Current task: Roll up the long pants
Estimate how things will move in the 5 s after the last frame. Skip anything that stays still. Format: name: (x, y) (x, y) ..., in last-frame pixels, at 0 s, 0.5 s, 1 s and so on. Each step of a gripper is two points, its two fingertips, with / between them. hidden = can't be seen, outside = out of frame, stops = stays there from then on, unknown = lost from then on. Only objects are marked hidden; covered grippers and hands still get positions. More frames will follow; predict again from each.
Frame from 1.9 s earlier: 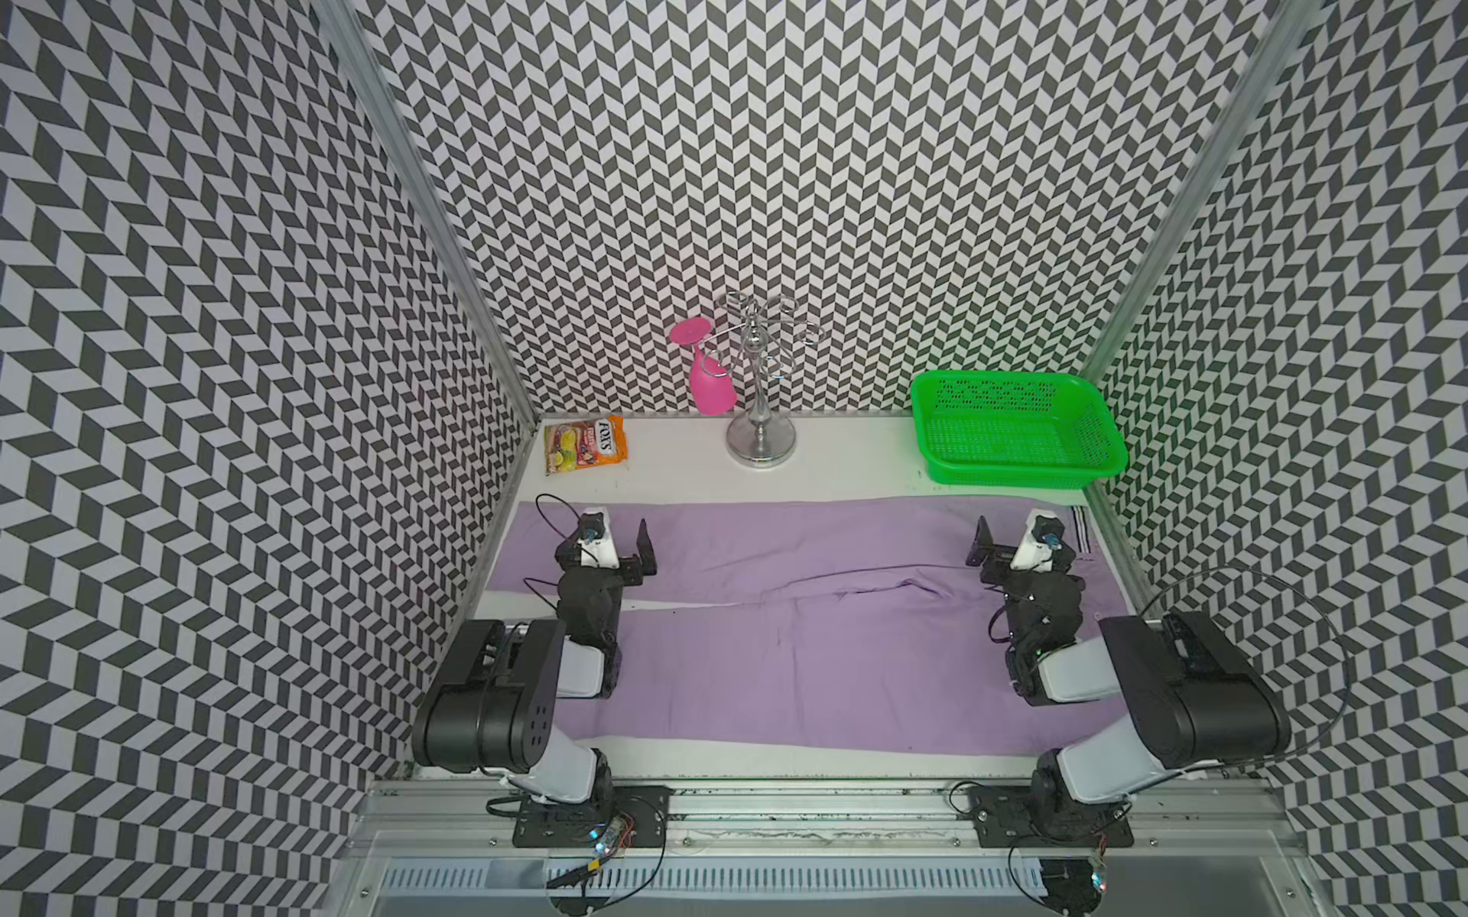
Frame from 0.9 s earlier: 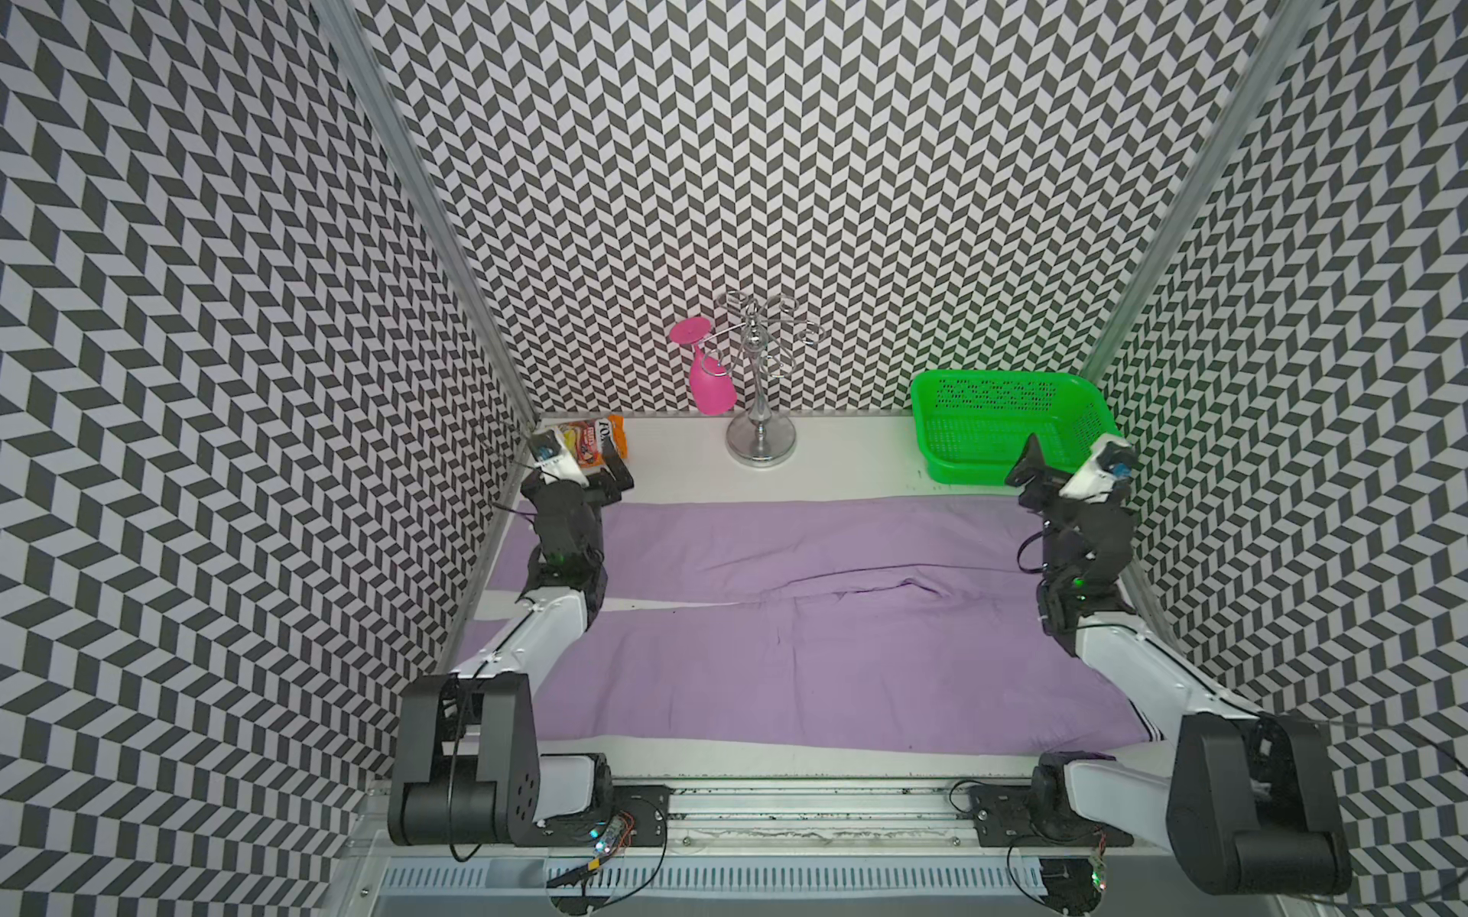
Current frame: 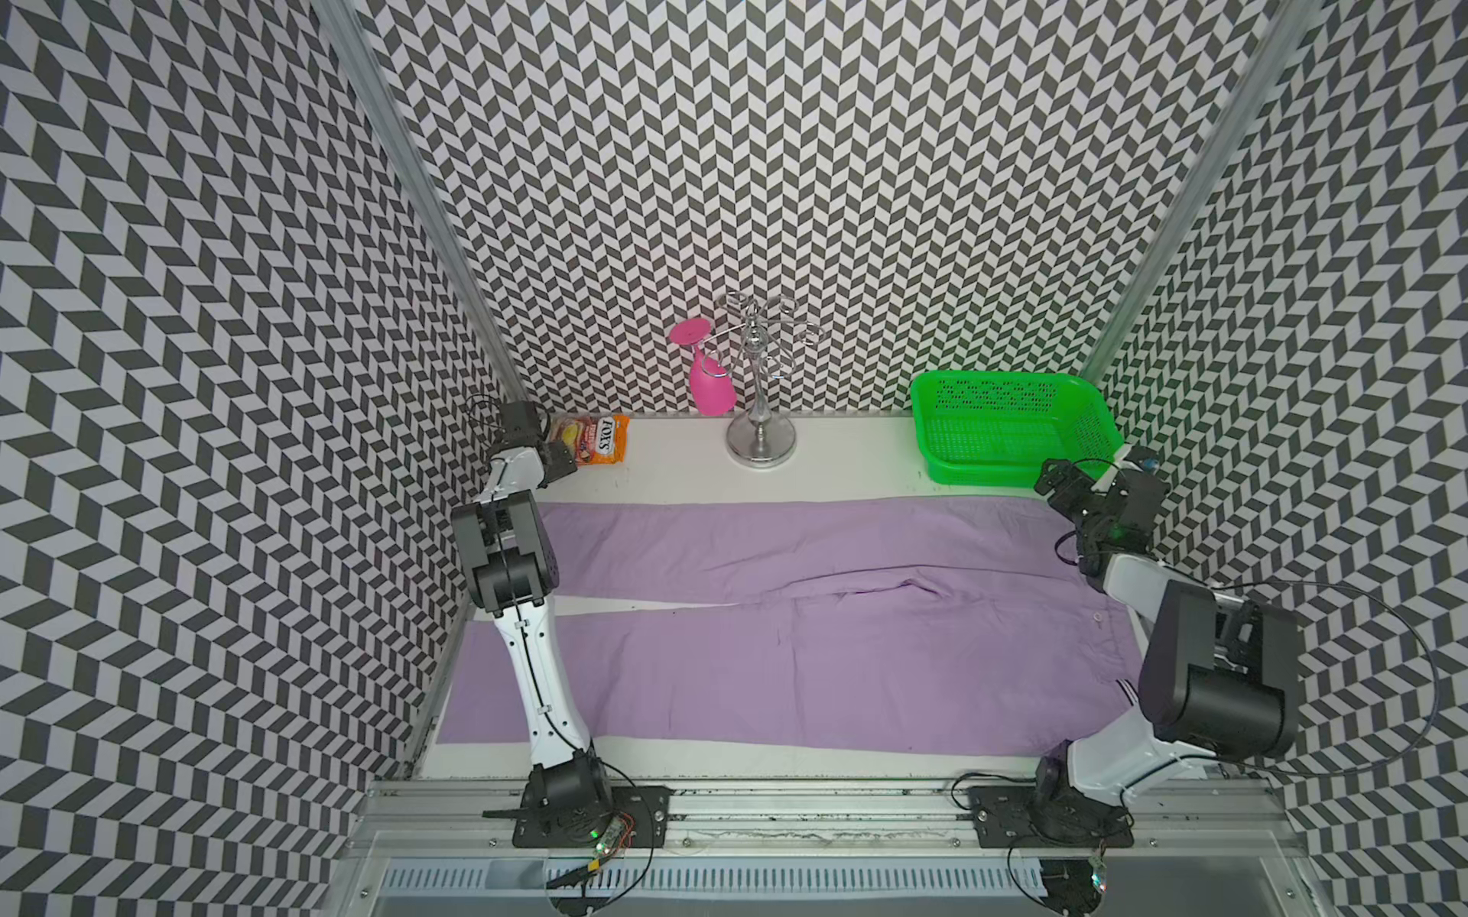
robot's left gripper: (514, 484)/(558, 464) (511, 502)/(550, 484) (530, 499)/(531, 498) (523, 496)/(523, 496) (500, 497)/(500, 497) (508, 503)/(509, 503) (517, 499)/(518, 499) (518, 502)/(527, 496) (522, 523)/(537, 512) stops
robot's right gripper: (1047, 461)/(1088, 491) (1046, 465)/(1086, 495) (1055, 468)/(1094, 500) (1044, 456)/(1088, 483) (1043, 454)/(1094, 473) (1045, 492)/(1094, 510) (1023, 461)/(1066, 476) (1078, 472)/(1117, 498) (1056, 487)/(1090, 507) (1058, 502)/(1069, 506) (1067, 512)/(1068, 513)

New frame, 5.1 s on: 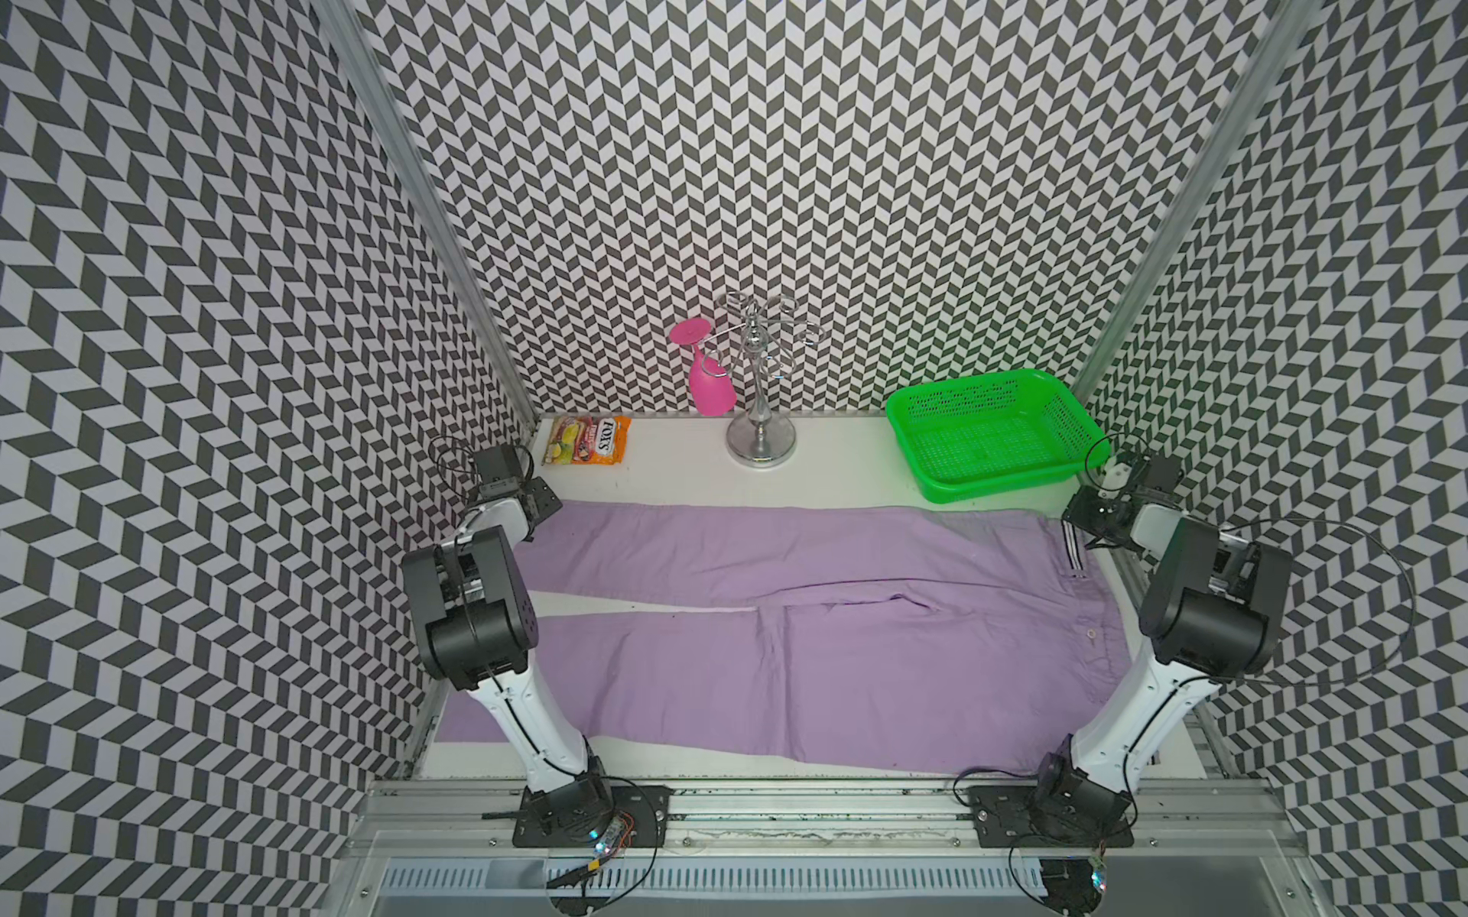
purple long pants: (817, 637) (820, 633) (821, 630) (821, 629) (821, 629) (823, 622) (829, 606) (834, 590) stops
robot's left gripper: (511, 522)/(543, 499) (507, 512)/(547, 489) (516, 500)/(543, 487) (552, 501)/(588, 486) (554, 497)/(555, 497) (497, 502)/(498, 501) (471, 532)/(471, 531) (466, 467)/(466, 466) (501, 321)/(502, 320) (485, 425)/(486, 424) (461, 534)/(462, 533)
robot's right gripper: (1073, 508)/(1075, 509) (1102, 501)/(1103, 502) (1110, 483)/(1112, 485) (1109, 479)/(1111, 481) (1109, 479)/(1111, 480) (1114, 474)/(1116, 475) (1152, 484)/(1153, 485) (1149, 451)/(1151, 452) (1160, 400)/(1161, 401) (1169, 395)/(1170, 396) (1157, 444)/(1158, 446)

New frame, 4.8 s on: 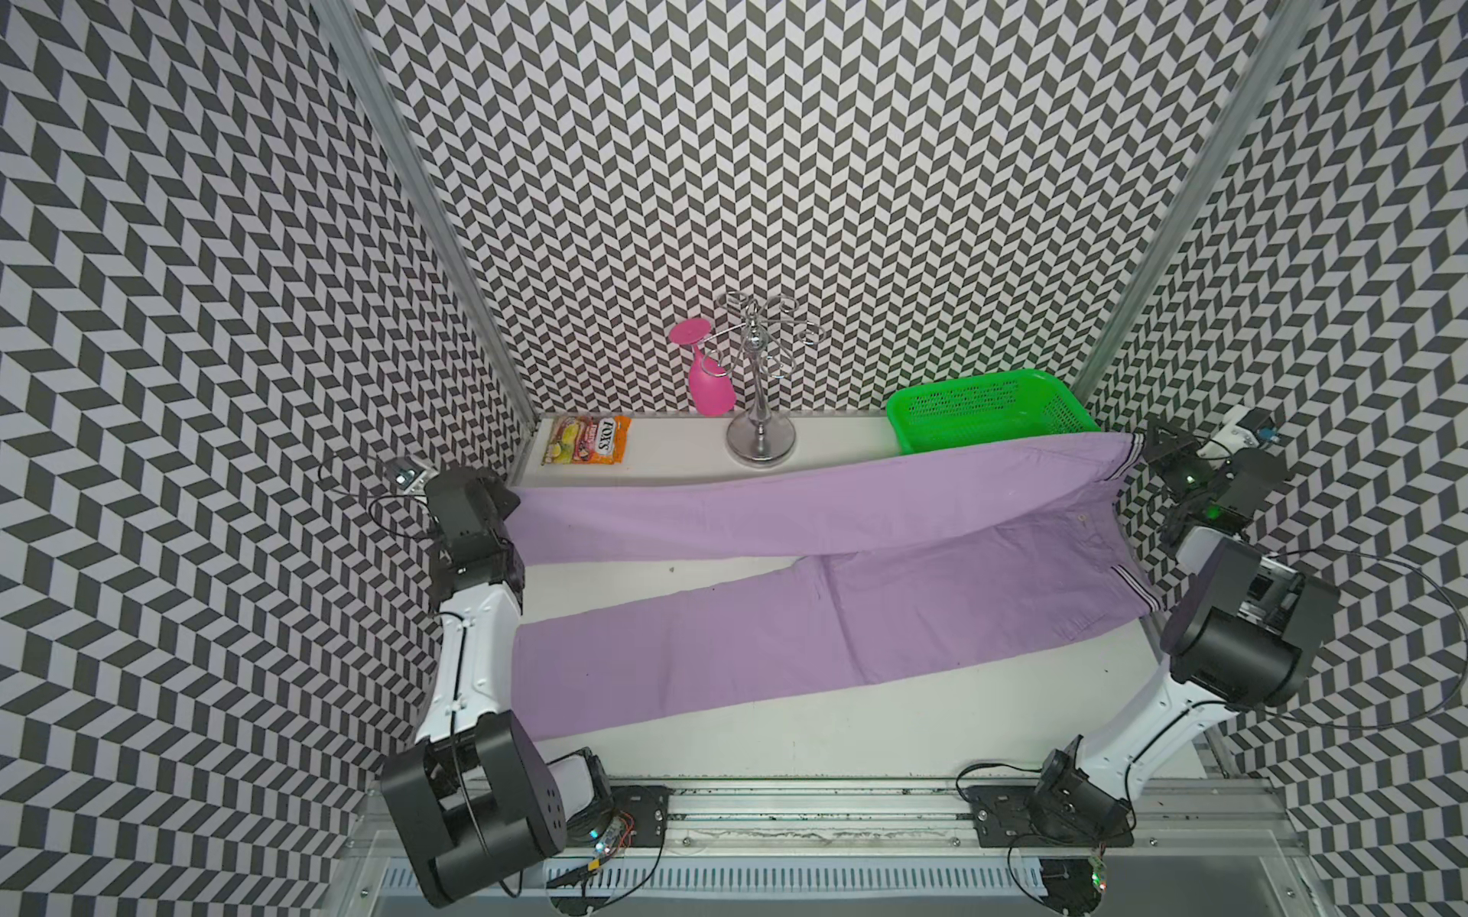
purple long pants: (840, 575) (836, 593) (833, 611) (836, 613) (837, 612) (836, 605) (835, 597) (835, 588) stops
robot's left gripper: (462, 488)/(463, 487) (448, 552)/(449, 550) (437, 605)/(438, 604) (420, 646)/(427, 582) (630, 516)/(650, 504) (670, 599)/(688, 590) (657, 549)/(675, 540) (627, 502)/(650, 491) (635, 558)/(662, 547) (638, 548)/(665, 536) (632, 549)/(659, 536)
robot's right gripper: (1156, 421)/(1157, 423) (1163, 457)/(1164, 458) (1182, 494)/(1183, 495) (1219, 497)/(1227, 530) (1006, 455)/(1014, 463) (897, 568)/(898, 568) (868, 548)/(869, 548) (832, 528)/(838, 528) (789, 606)/(811, 582) (798, 580)/(803, 574) (798, 586)/(799, 584)

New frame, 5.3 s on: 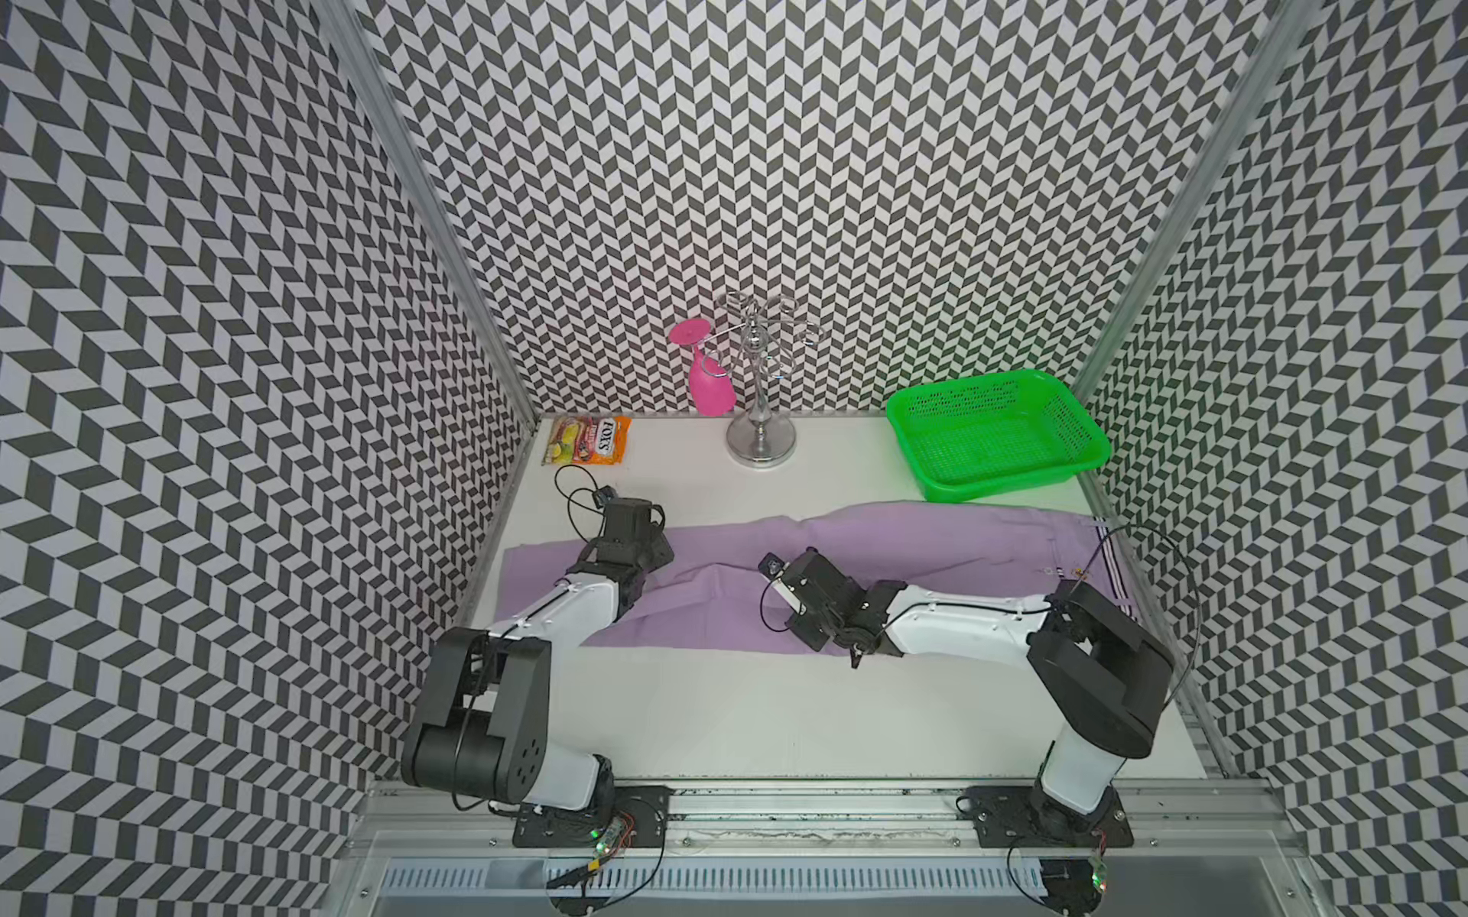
purple long pants: (835, 582) (832, 586) (829, 590) (826, 594) (826, 594) (826, 594) (827, 596) (830, 601) (835, 610) stops
robot's left gripper: (632, 549)/(658, 536) (621, 554)/(651, 537) (589, 574)/(634, 541) (557, 624)/(594, 577) (555, 610)/(567, 592) (546, 616)/(558, 596) (528, 634)/(539, 610) (526, 635)/(537, 610) (508, 620)/(522, 590) (605, 581)/(626, 561) (543, 610)/(560, 581)
robot's right gripper: (797, 605)/(799, 603) (800, 636)/(802, 634) (793, 619)/(797, 616) (803, 601)/(809, 596) (793, 600)/(801, 593) (815, 630)/(837, 609) (829, 615)/(831, 613) (835, 637)/(837, 636) (814, 670)/(840, 647) (920, 500)/(938, 504) (981, 541)/(996, 553)

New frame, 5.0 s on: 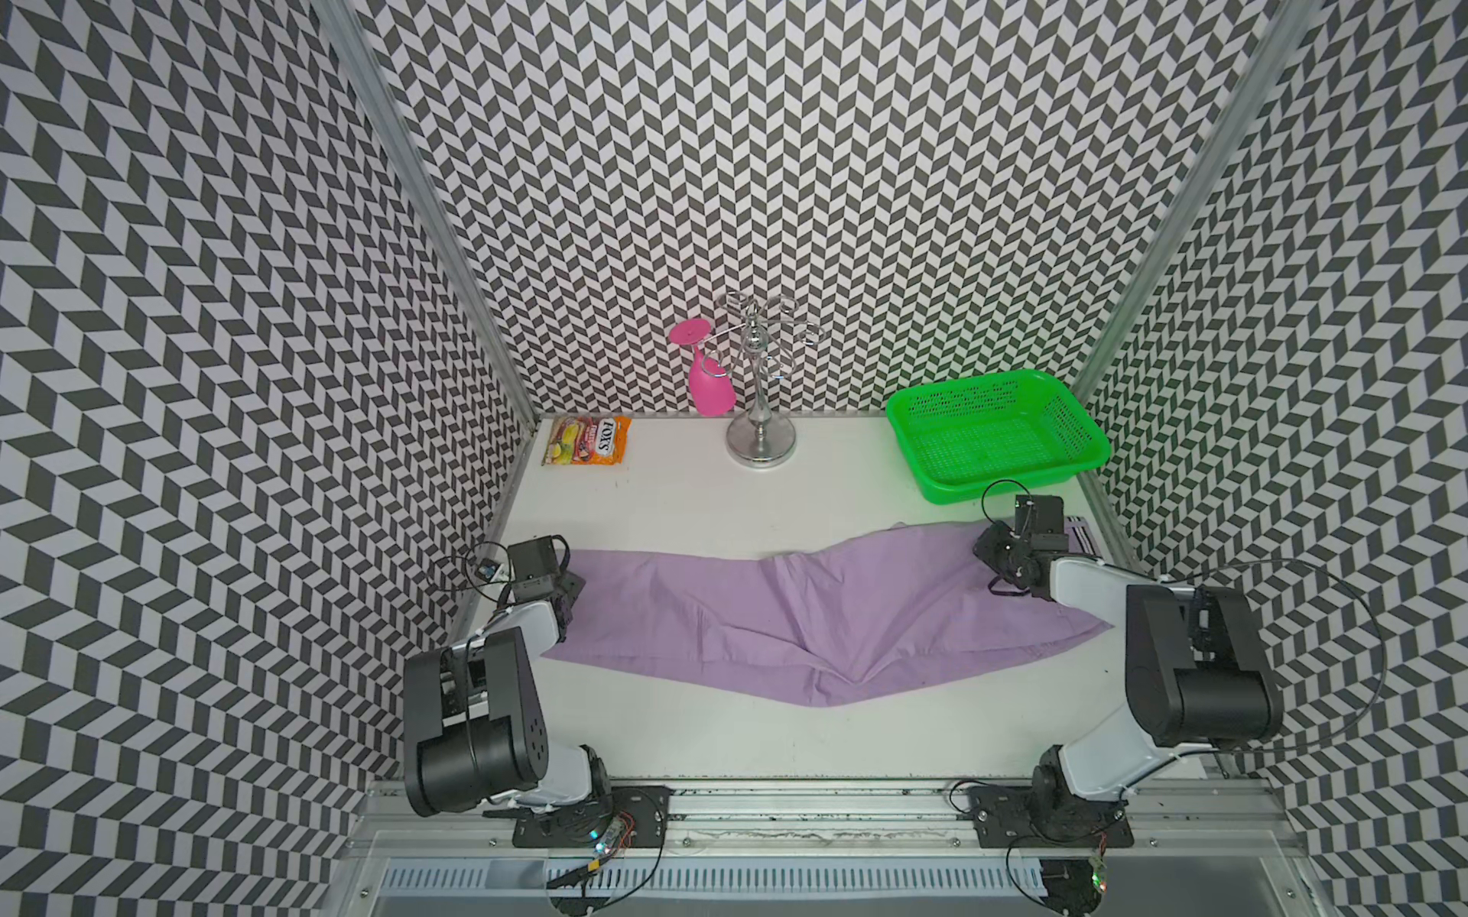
purple long pants: (835, 612) (844, 584) stops
robot's left gripper: (543, 610)/(560, 581) (525, 605)/(541, 574) (478, 531)/(519, 492) (490, 588)/(537, 552) (493, 586)/(525, 563) (522, 566)/(522, 566) (506, 563)/(507, 562) (516, 572)/(520, 569) (489, 591)/(531, 560) (493, 611)/(539, 583) (530, 585)/(531, 584)
robot's right gripper: (981, 541)/(996, 553) (1043, 527)/(1052, 544) (984, 488)/(996, 505) (932, 525)/(953, 539) (937, 527)/(960, 539) (953, 507)/(977, 520) (963, 509)/(988, 523) (958, 515)/(983, 529) (958, 515)/(983, 529) (966, 508)/(991, 522) (979, 510)/(1004, 526)

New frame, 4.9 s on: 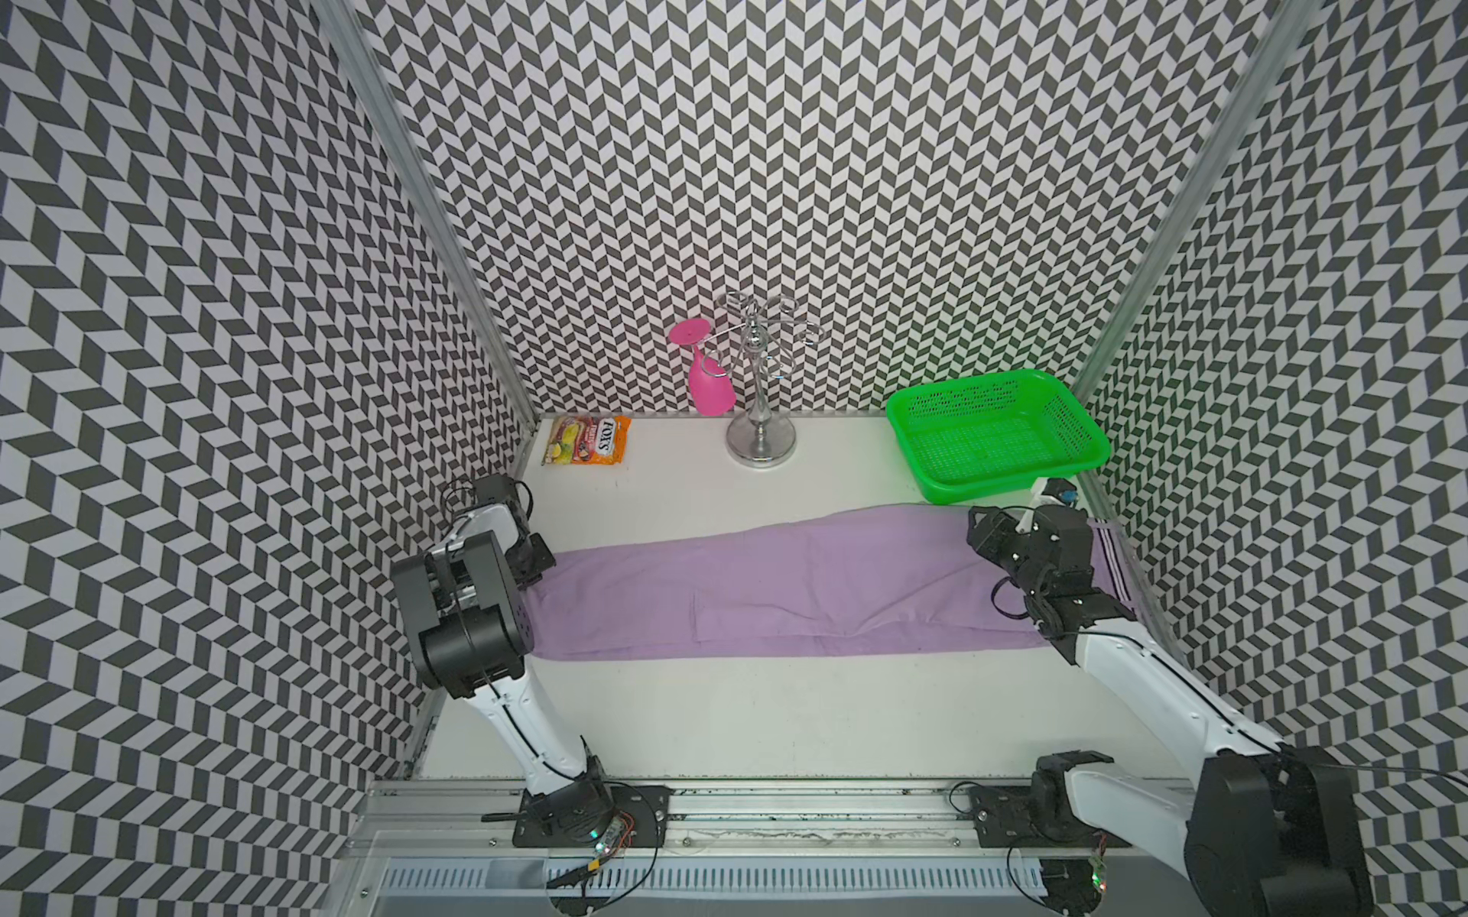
purple long pants: (840, 587) (829, 581) (802, 570) (767, 569) (763, 568) (760, 567) (759, 566) (759, 566) (763, 568) (764, 570) (725, 566)
robot's left gripper: (528, 587)/(530, 586) (521, 573)/(523, 572) (500, 527)/(502, 526) (449, 504)/(451, 503) (447, 516)/(449, 514) (447, 514)/(450, 513) (446, 507)/(448, 506) (453, 506)/(456, 506) (455, 506)/(457, 505) (455, 511)/(457, 510) (413, 480)/(415, 479)
robot's right gripper: (972, 510)/(997, 525) (976, 513)/(1000, 529) (967, 533)/(991, 548) (975, 542)/(997, 557) (1008, 560)/(1036, 581) (1017, 578)/(1023, 583) (1045, 564)/(1073, 589) (1031, 584)/(1035, 588) (1054, 566)/(1056, 567) (1049, 594)/(1067, 614) (1027, 531)/(1055, 552)

